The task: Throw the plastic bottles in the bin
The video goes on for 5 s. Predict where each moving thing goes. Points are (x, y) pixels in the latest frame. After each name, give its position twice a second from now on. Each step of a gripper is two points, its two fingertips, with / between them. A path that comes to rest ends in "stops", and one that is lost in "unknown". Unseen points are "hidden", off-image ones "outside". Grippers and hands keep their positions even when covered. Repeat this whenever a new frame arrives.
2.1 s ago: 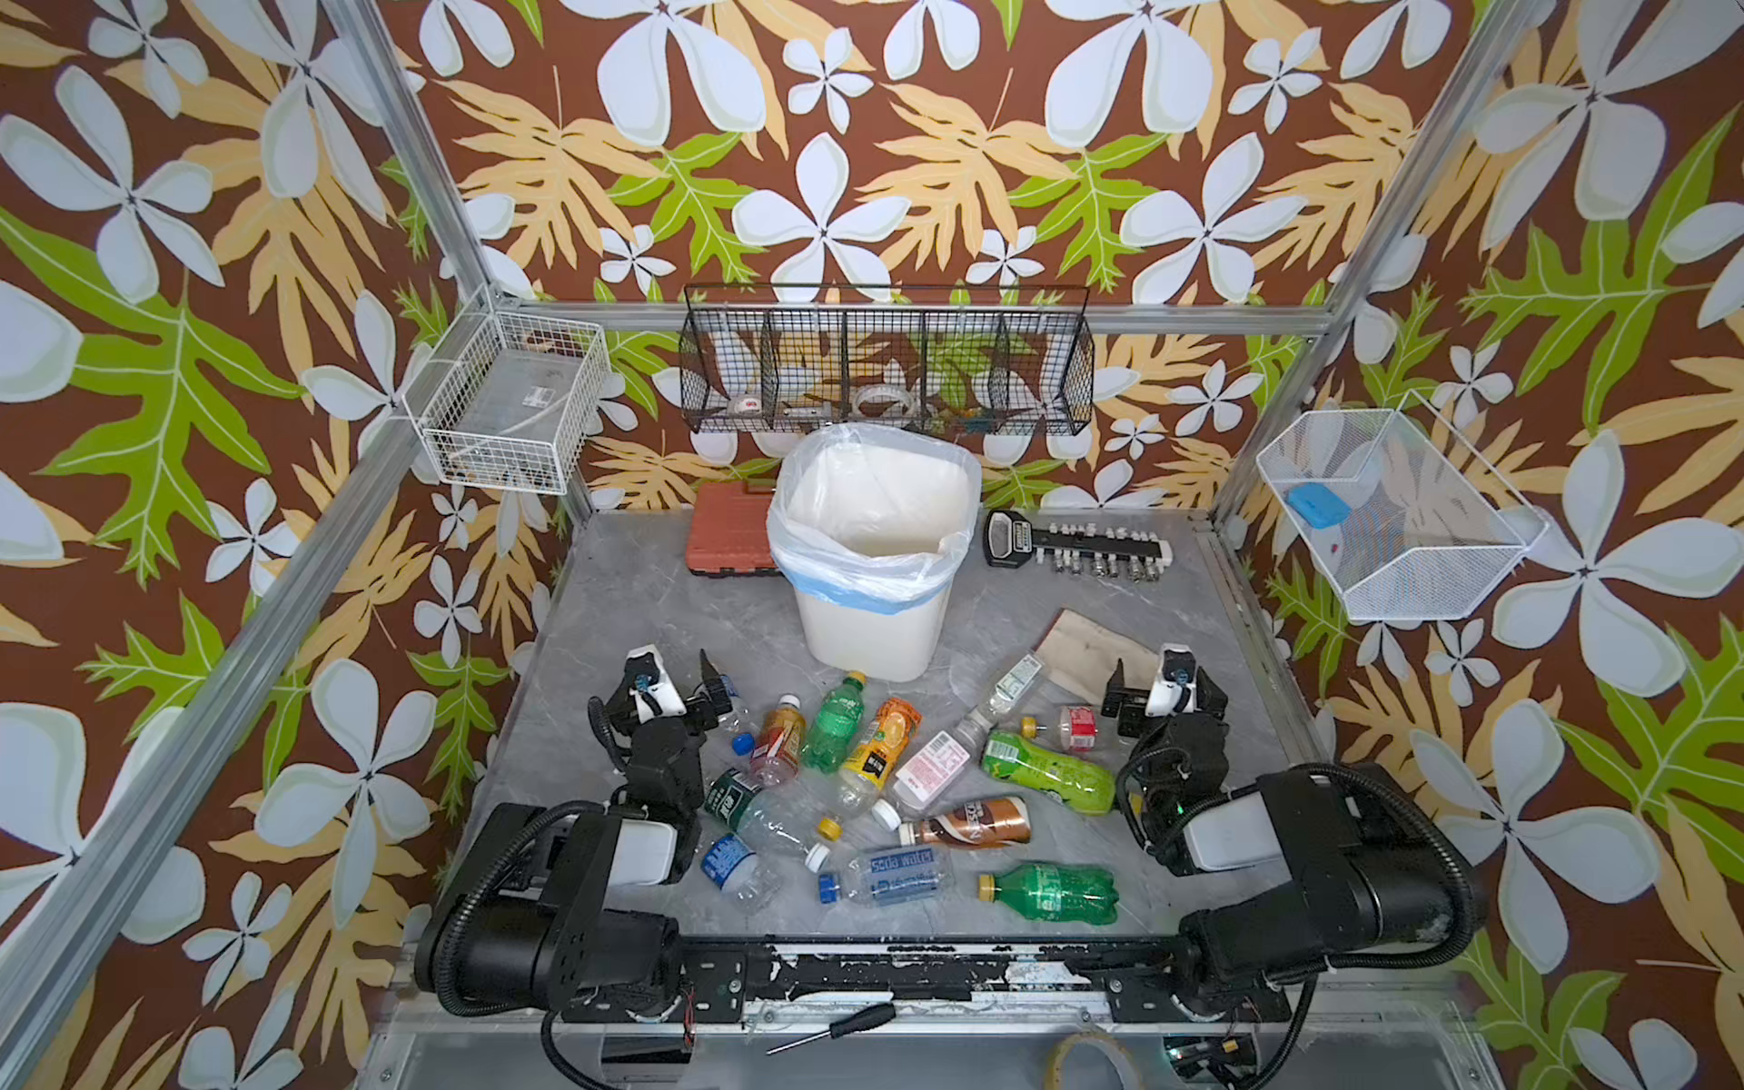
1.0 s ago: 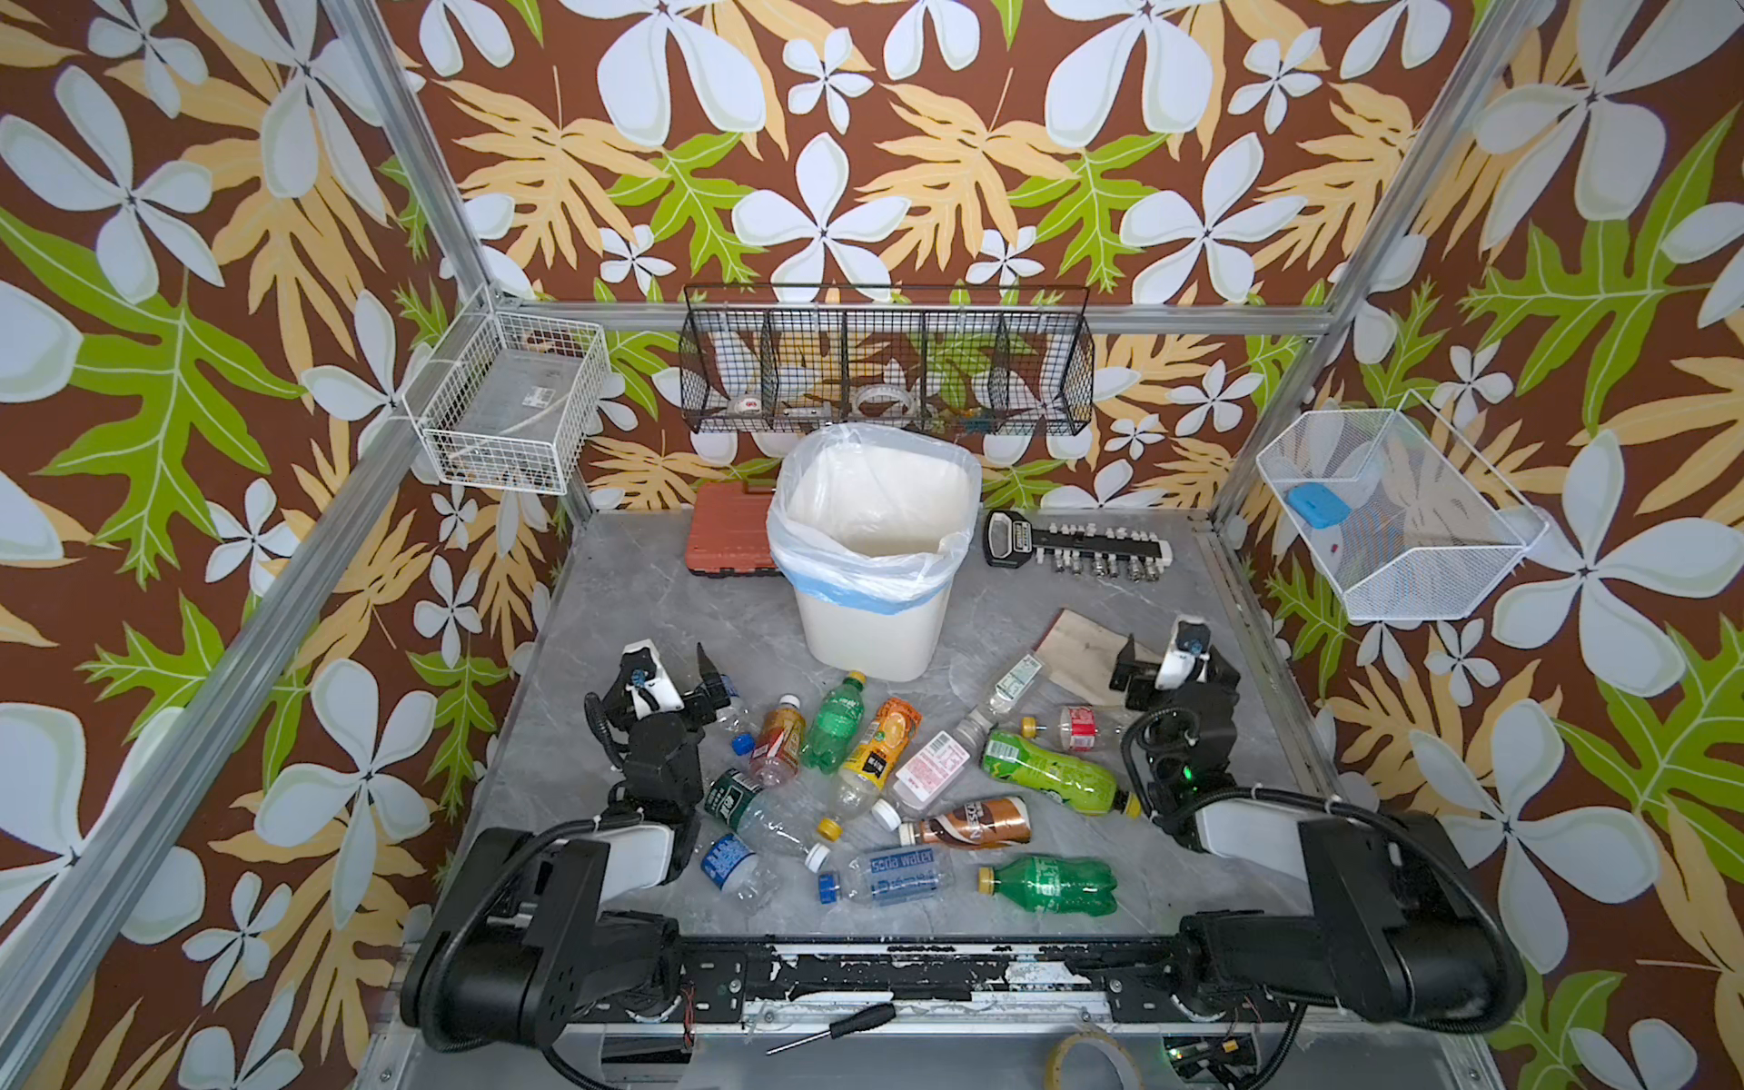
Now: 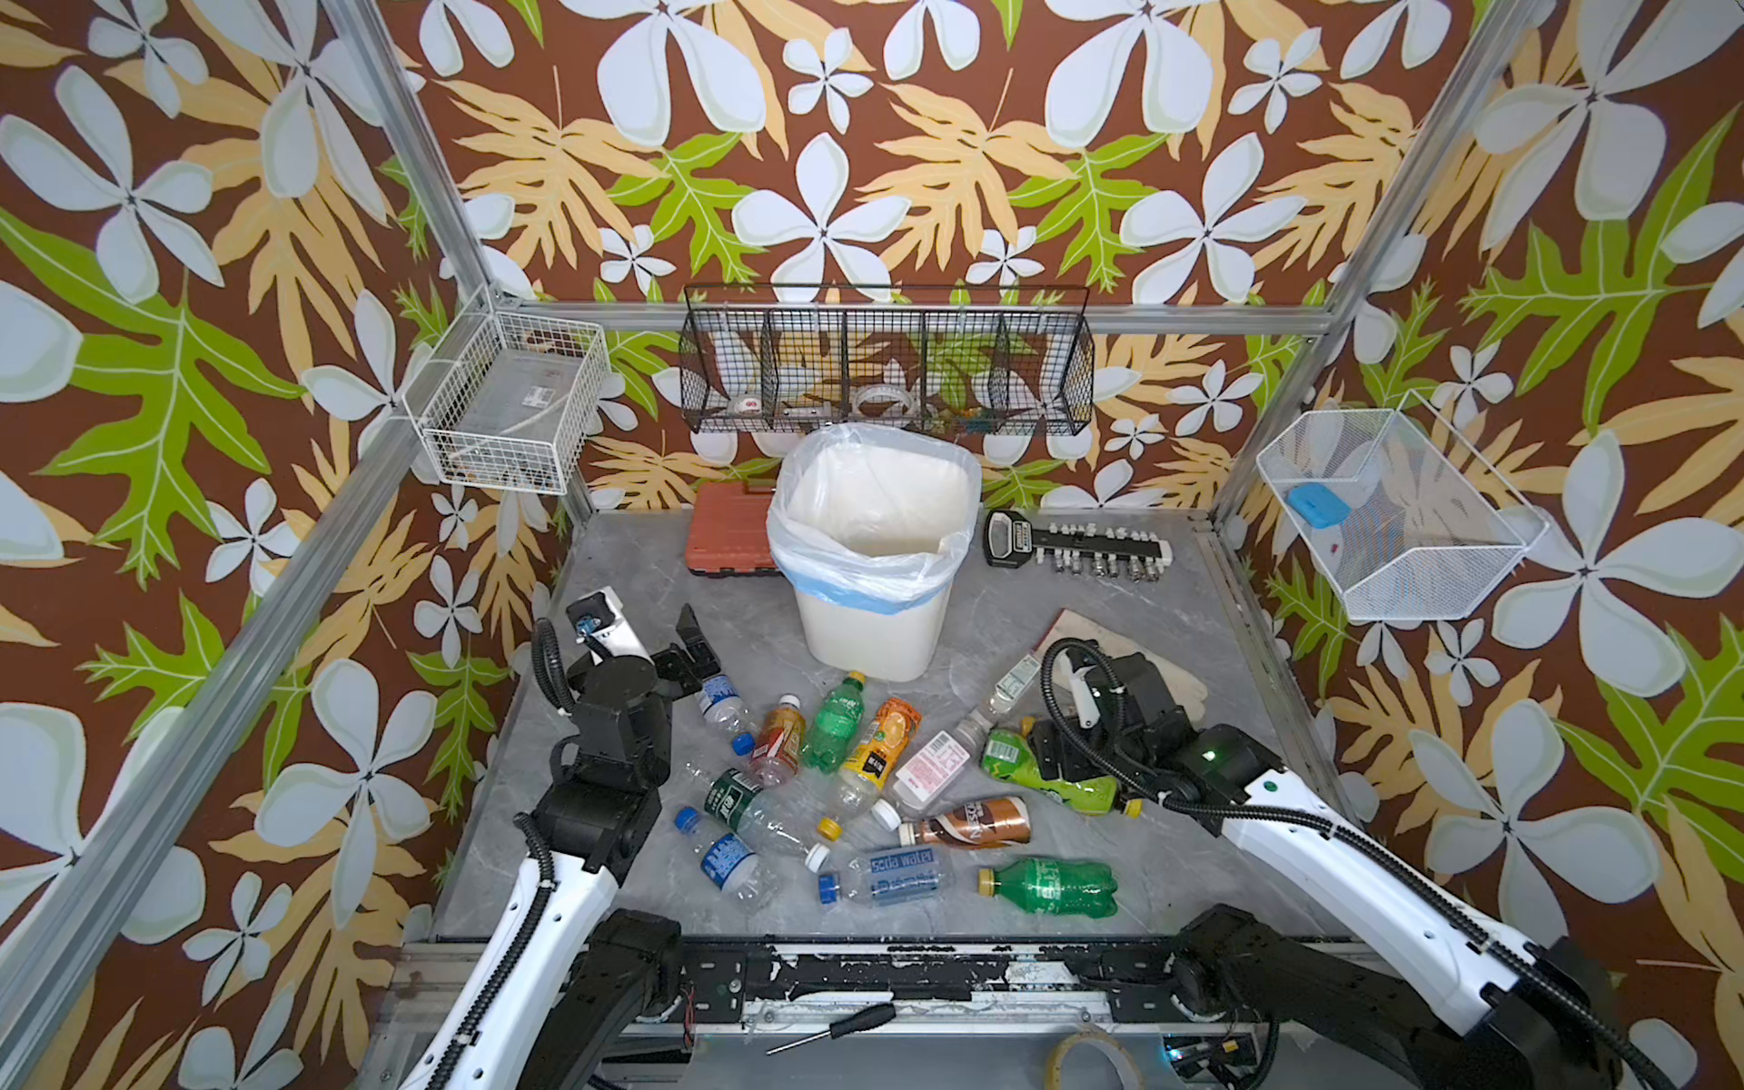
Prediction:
lime green bottle with yellow cap: (1057, 774) (1057, 774) (1062, 781) (1061, 786) (1054, 777) (1059, 722) (1045, 566) (923, 439) (880, 477) hidden hidden
robot's right gripper: (1026, 737)/(1084, 730) (1004, 762)/(1058, 751) (1008, 781)/(1063, 767) (1019, 787)/(1073, 775) (1026, 786)/(1063, 777) (1035, 717)/(1068, 711) (1049, 558)/(1084, 553) (880, 412)/(910, 400) (861, 472)/(887, 459) (899, 488)/(969, 462) (998, 609)/(1070, 602)

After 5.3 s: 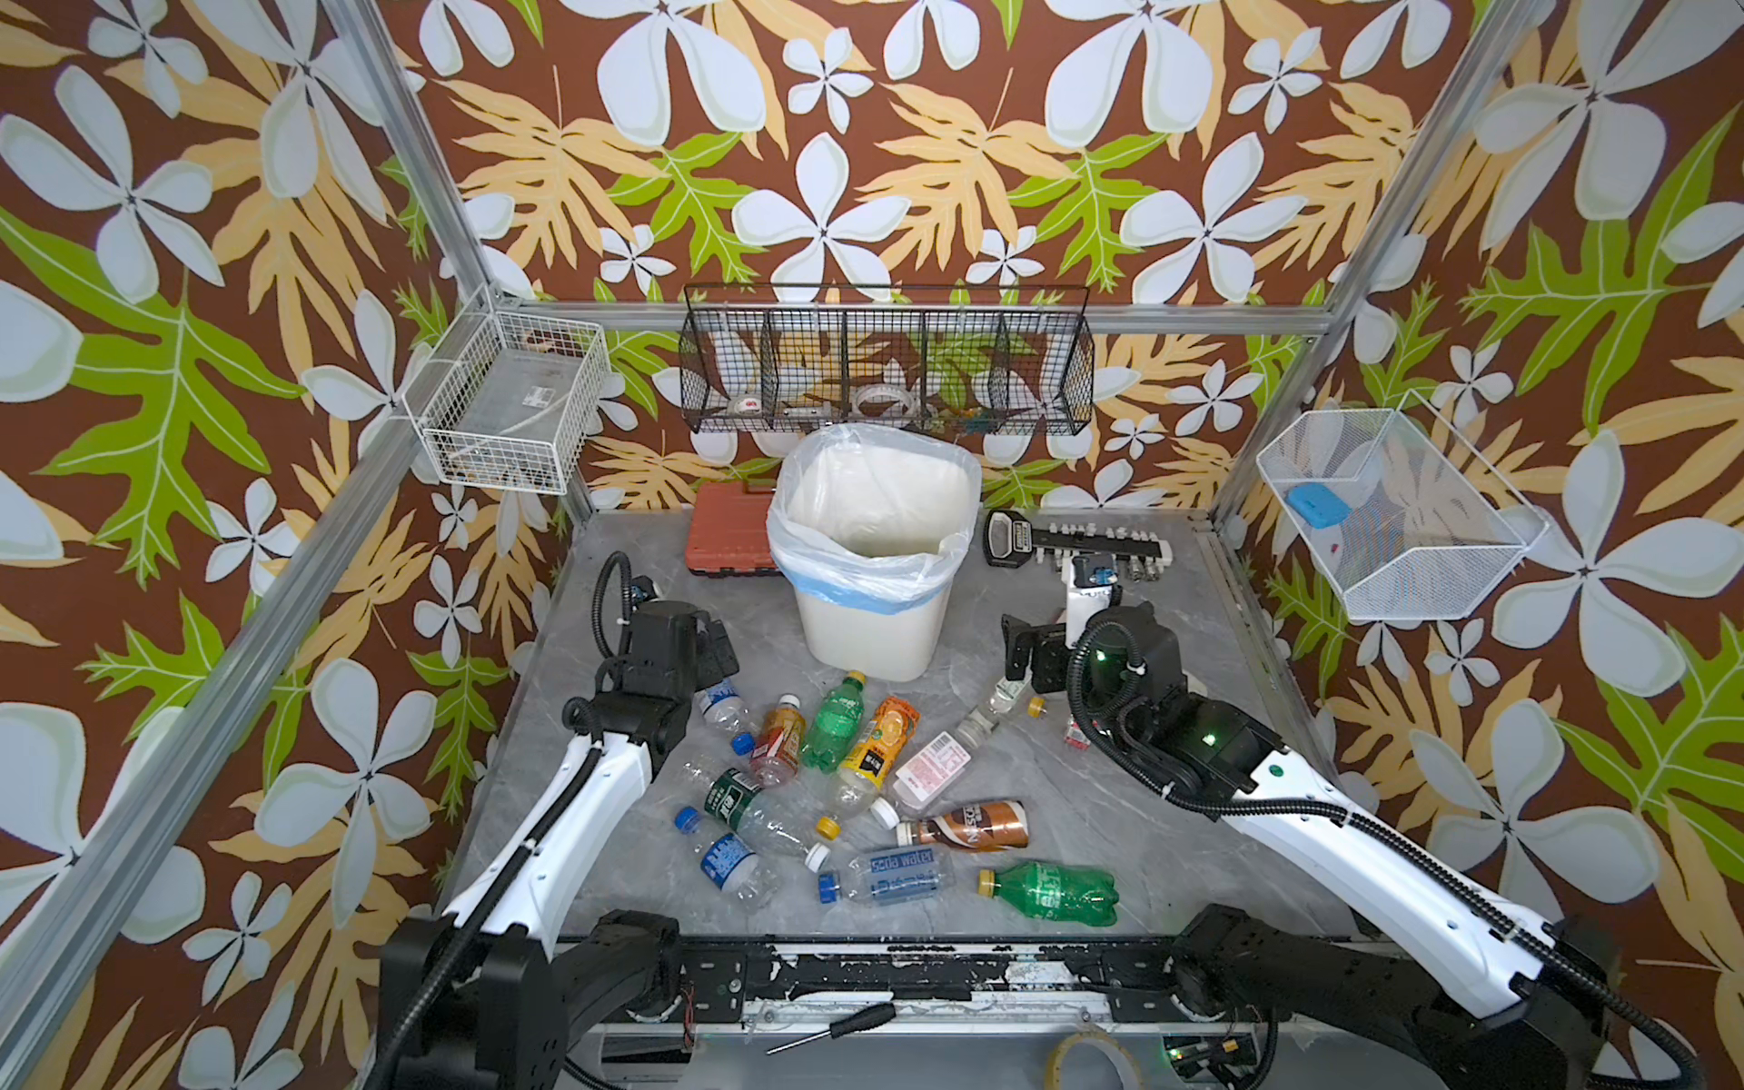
small clear bottle with blue cap: (717, 700) (717, 700) (717, 700) (717, 700) (688, 652) (664, 562) (805, 452) (826, 463) hidden hidden hidden
robot's left gripper: (646, 661)/(714, 635) (661, 690)/(722, 664) (687, 701)/(738, 677) (703, 695)/(732, 679) (671, 633)/(696, 620) (650, 555)/(676, 546) (795, 426)/(824, 425) (821, 442)/(850, 442) (781, 446)/(854, 444) (703, 610)/(776, 600) (690, 648)/(759, 629)
robot's right gripper: (1002, 618)/(1074, 613) (1019, 633)/(1092, 629) (1030, 637)/(1105, 634) (1040, 636)/(1116, 634) (1046, 633)/(1122, 633) (1039, 629)/(1114, 629) (1042, 629)/(1115, 632) (1047, 630)/(1121, 634) (1048, 631)/(1122, 636) (1039, 658)/(1111, 664) (1054, 687)/(1123, 703)

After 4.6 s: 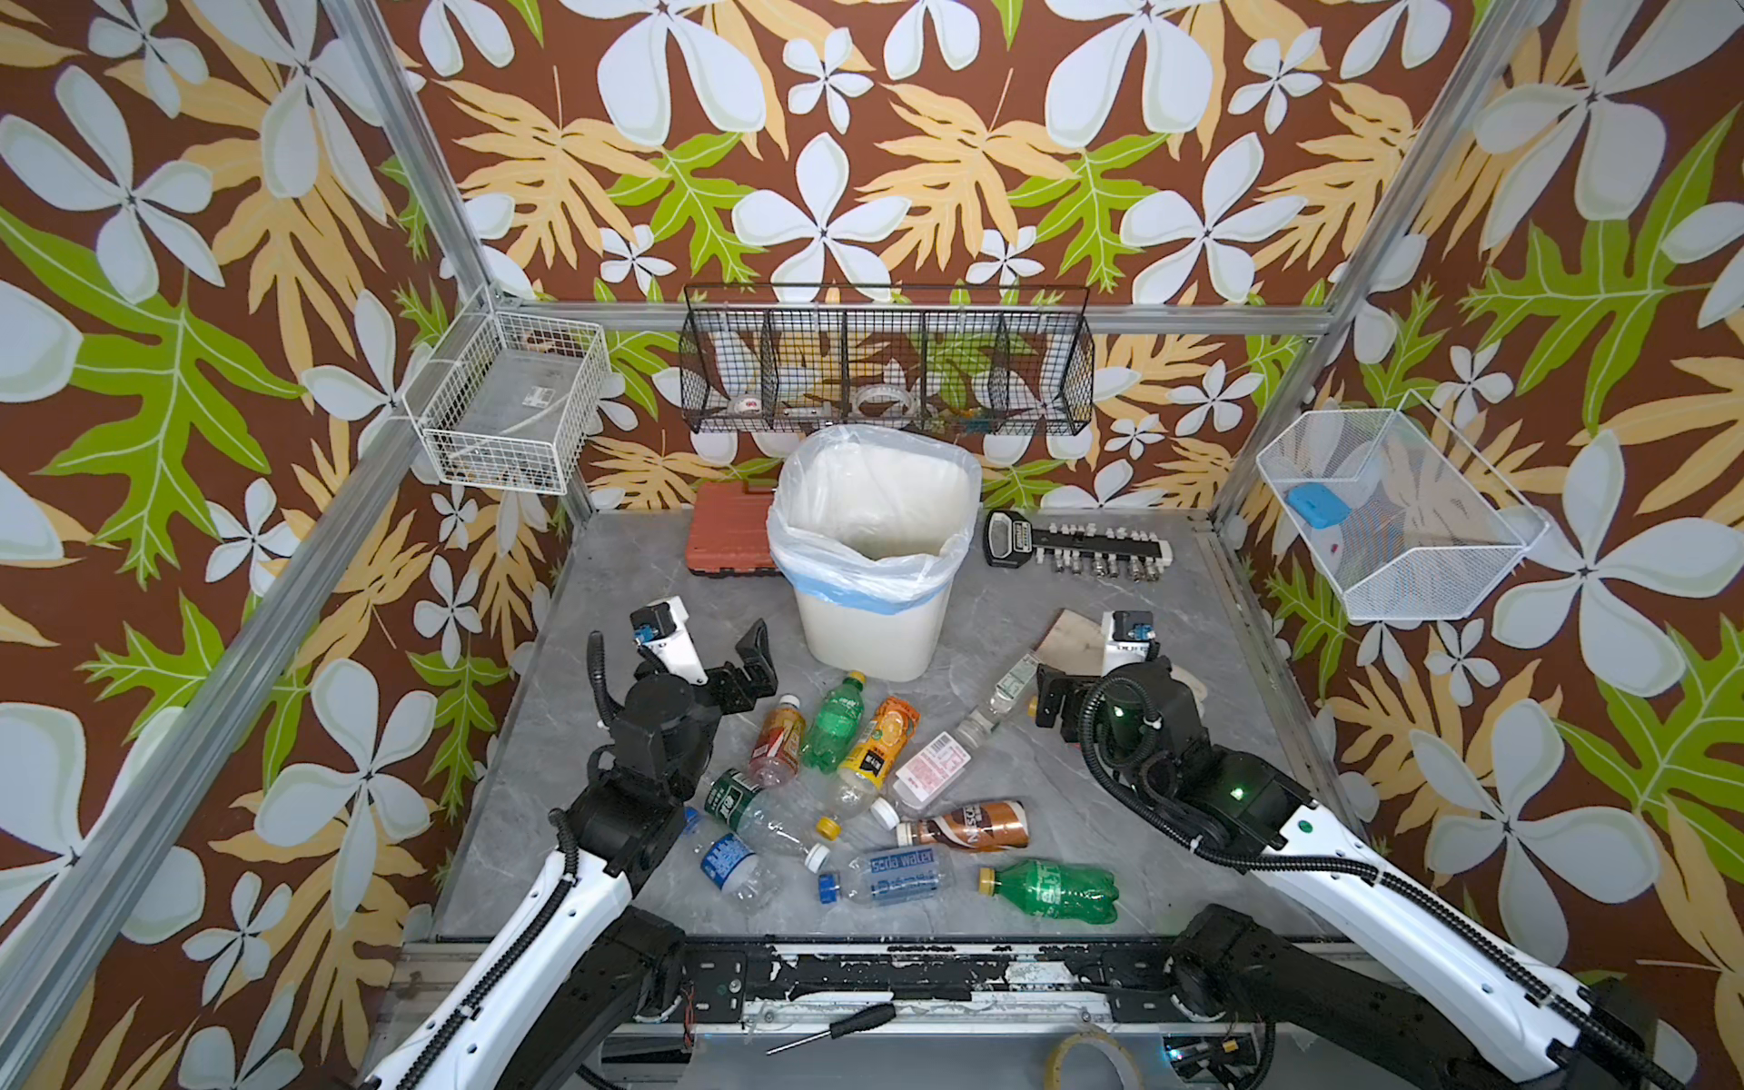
red-label bottle with yellow cap: (1087, 725) (1087, 725) (1087, 725) (1087, 727) (1087, 731) (1085, 715) (1064, 603) (942, 453) (926, 464) hidden hidden
robot's left gripper: (692, 638)/(763, 624) (690, 650)/(759, 630) (689, 653)/(757, 632) (690, 654)/(758, 633) (690, 654)/(758, 632) (685, 664)/(752, 639) (684, 670)/(749, 642) (673, 682)/(739, 652) (671, 694)/(737, 663) (674, 699)/(739, 666) (698, 758)/(745, 723)
robot's right gripper: (1037, 668)/(1108, 674) (1061, 690)/(1131, 706) (1058, 705)/(1123, 714) (1044, 720)/(1104, 724) (1041, 748)/(1093, 754) (1051, 732)/(1084, 736) (1048, 614)/(1082, 616) (916, 465)/(953, 457) (906, 467)/(945, 458) (939, 462)/(1014, 449) (984, 537)/(1057, 529)

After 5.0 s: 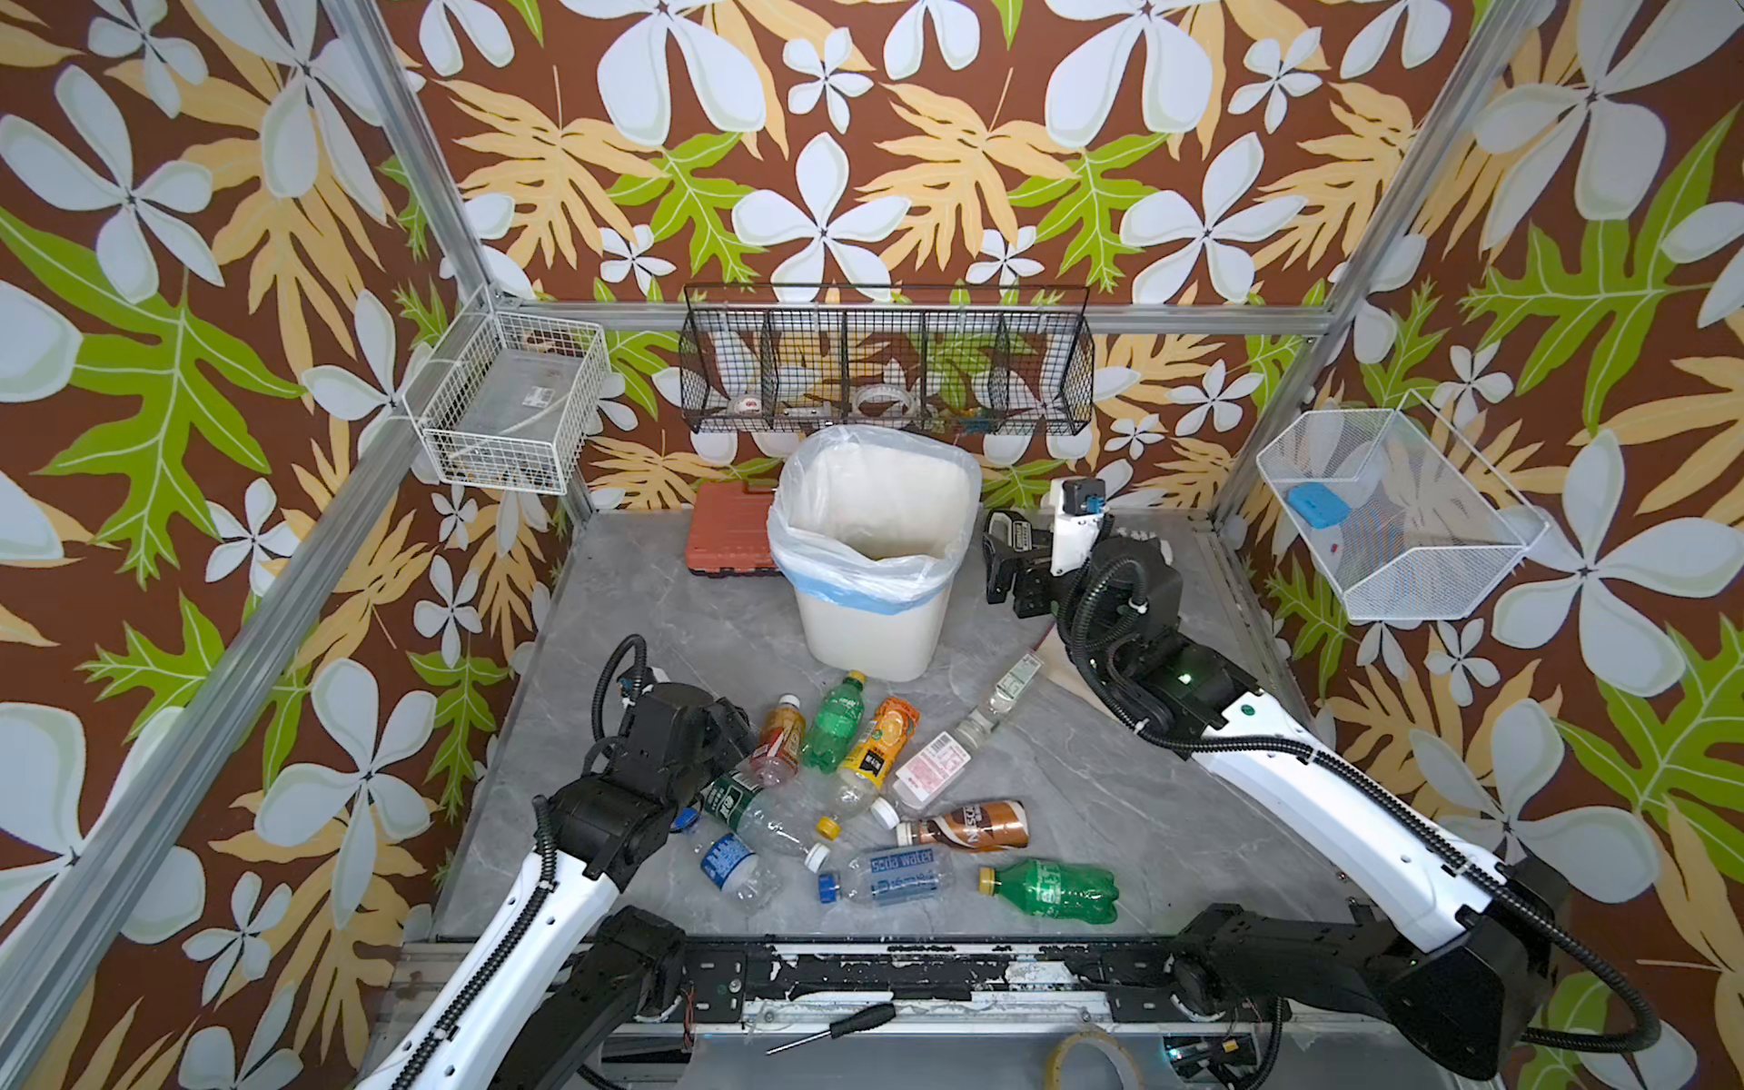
blue-label bottle with blue cap: (728, 861) (728, 861) (728, 861) (723, 864) (714, 851) (711, 755) (753, 553) (863, 442) (887, 449) (888, 545) hidden
robot's left gripper: (697, 750)/(745, 715) (683, 850)/(729, 809) (692, 880)/(737, 840) (703, 888)/(744, 849) (714, 874)/(744, 844) (701, 783)/(730, 754) (741, 553)/(772, 537) (861, 442)/(892, 433) (884, 462)/(918, 453) (857, 454)/(920, 438) (727, 609)/(797, 600)
robot's right gripper: (984, 537)/(1057, 528) (981, 546)/(1053, 535) (991, 549)/(1063, 538) (995, 552)/(1067, 542) (994, 554)/(1065, 543) (993, 553)/(1064, 543) (1018, 576)/(1092, 571) (1035, 589)/(1110, 588) (1036, 591)/(1111, 590) (1049, 593)/(1122, 599) (1025, 633)/(1091, 646)

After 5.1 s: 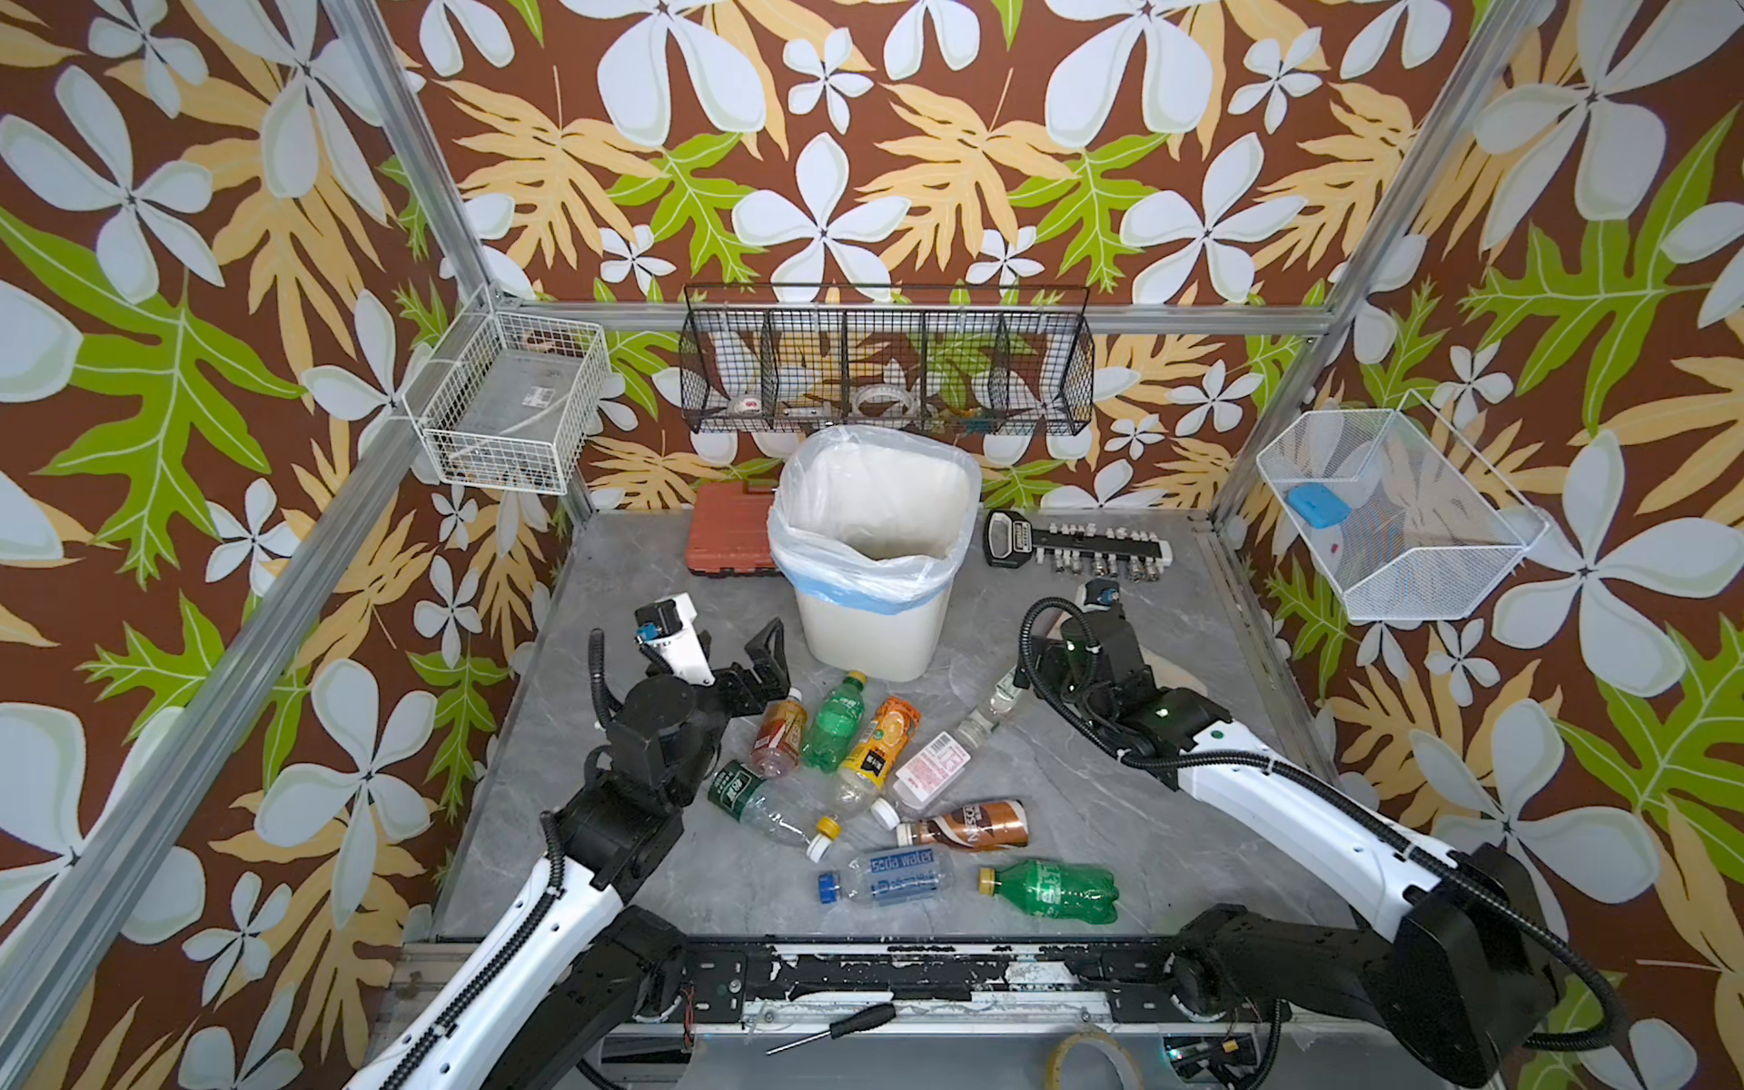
clear bottle with pale green label: (1006, 692) (1006, 692) (1006, 692) (1020, 680) (1006, 603) (959, 452) (907, 455) (877, 540) stops
robot's left gripper: (710, 635)/(779, 623) (654, 657)/(732, 642) (636, 667)/(717, 650) (636, 670)/(717, 652) (634, 673)/(715, 654) (634, 672)/(715, 653) (635, 672)/(716, 653) (639, 672)/(720, 653) (656, 671)/(735, 654) (673, 725)/(743, 694) (703, 797)/(766, 761)
robot's right gripper: (1021, 642)/(1086, 657) (1002, 647)/(1060, 669) (990, 668)/(1035, 687) (993, 666)/(1023, 679) (1029, 581)/(1061, 592) (935, 432)/(973, 427) (884, 449)/(918, 437) (872, 457)/(938, 433) (984, 590)/(1054, 584) stops

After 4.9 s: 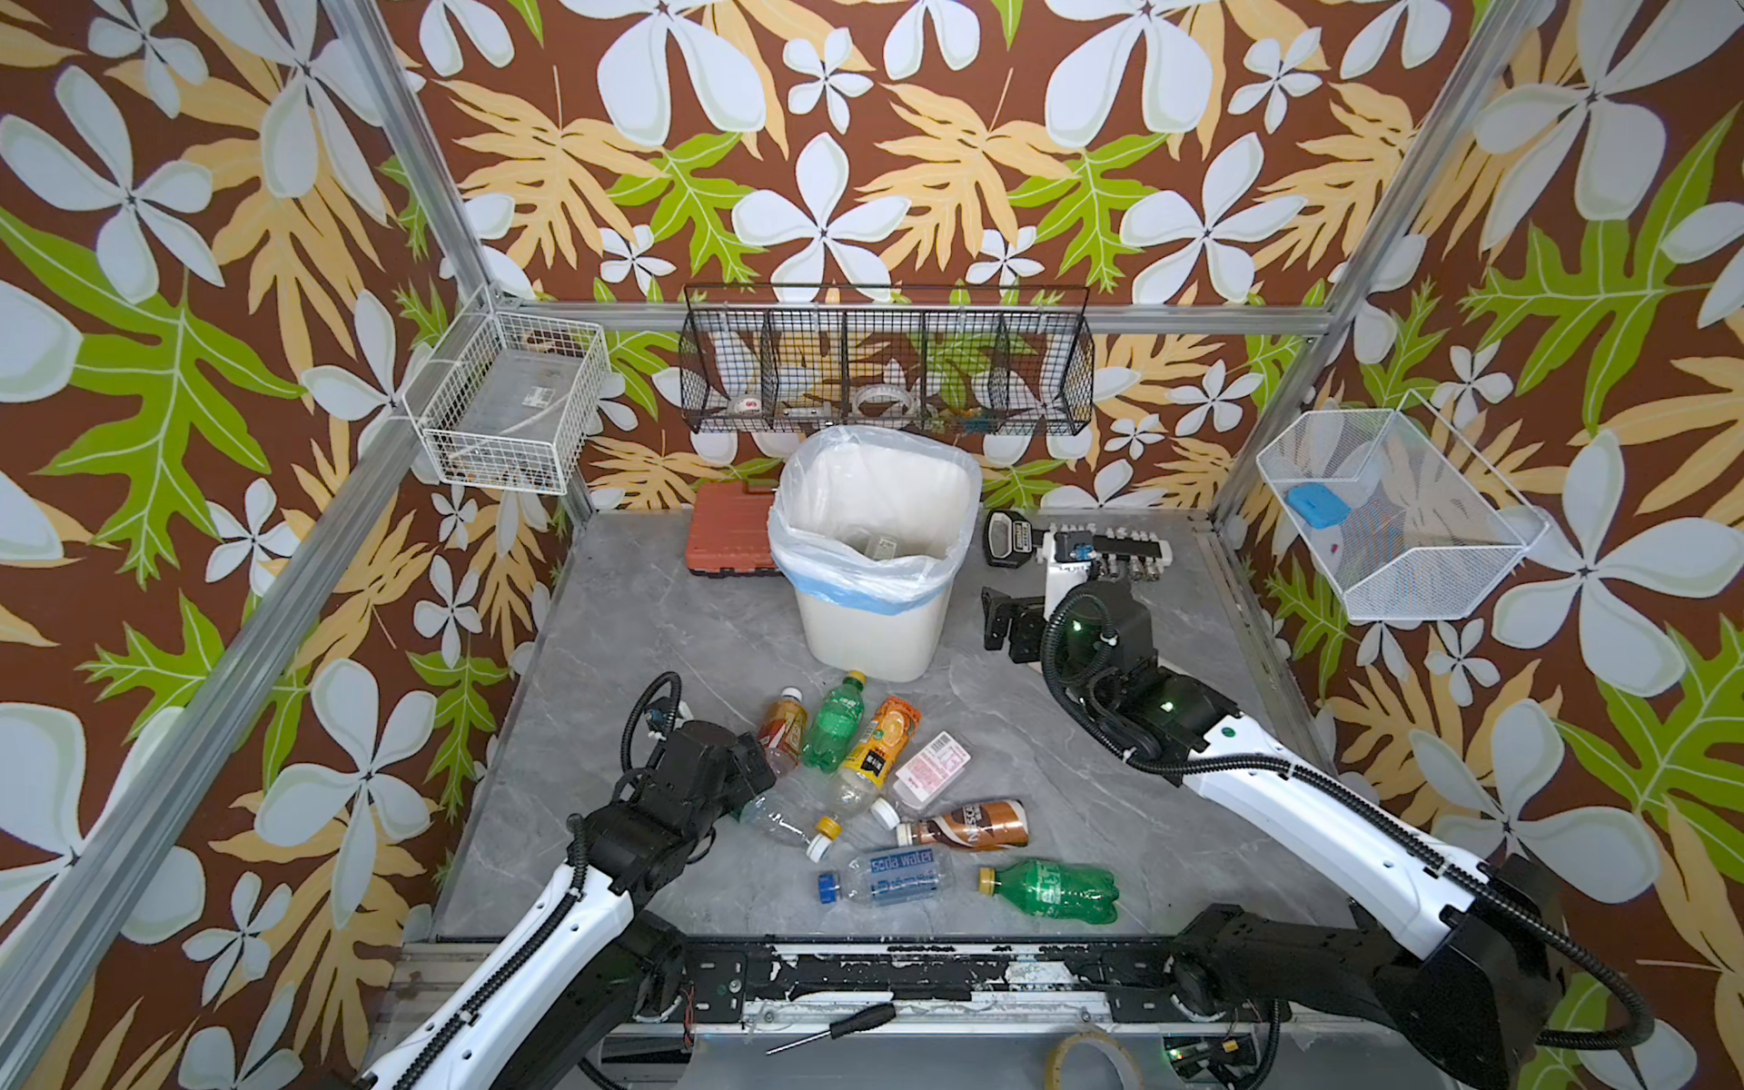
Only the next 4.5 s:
clear bottle with dark green label: (755, 801) (755, 801) (741, 812) (722, 763) (716, 706) (766, 567) (850, 465) (867, 462) (882, 529) (890, 542)
robot's left gripper: (697, 784)/(761, 749) (711, 810)/(771, 773) (721, 816)/(768, 787) (717, 772)/(747, 750) (697, 708)/(725, 691) (759, 566)/(789, 559) (857, 444)/(886, 437) (863, 450)/(900, 437) (791, 452)/(839, 429) (704, 649)/(766, 638)
robot's right gripper: (983, 590)/(1052, 587) (987, 590)/(1056, 587) (988, 589)/(1057, 587) (988, 591)/(1057, 589) (990, 591)/(1059, 590) (1000, 589)/(1070, 589) (1025, 596)/(1097, 599) (1036, 599)/(1109, 603) (1036, 599)/(1109, 603) (1015, 606)/(1086, 607)

